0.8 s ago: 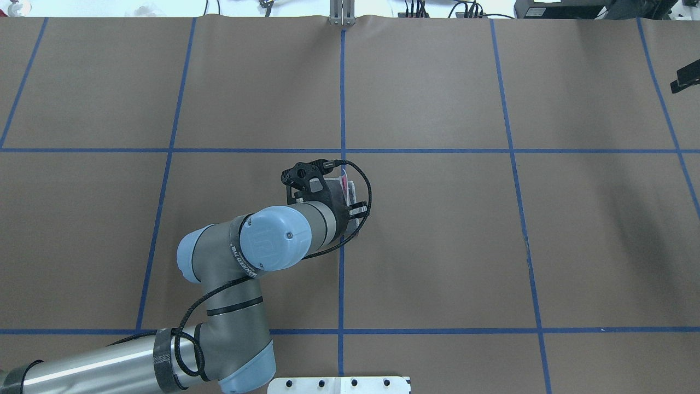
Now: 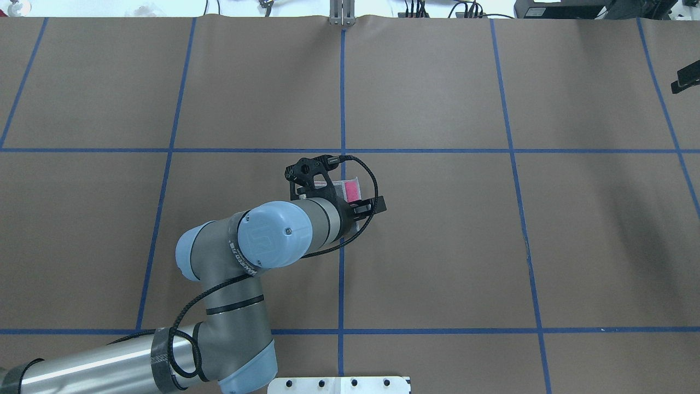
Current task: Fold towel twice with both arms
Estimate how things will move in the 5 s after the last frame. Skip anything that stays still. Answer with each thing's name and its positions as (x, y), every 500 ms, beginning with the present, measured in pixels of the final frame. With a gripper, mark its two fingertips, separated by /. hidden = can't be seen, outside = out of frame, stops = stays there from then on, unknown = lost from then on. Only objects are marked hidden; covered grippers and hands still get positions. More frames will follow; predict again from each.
robot's left gripper: (336, 214)/(373, 204) (278, 182)/(323, 180) (160, 130)/(204, 141) outside/(41, 117) outside outside outside stops
robot's right gripper: (676, 89)/outside outside outside outside outside outside outside outside outside stops

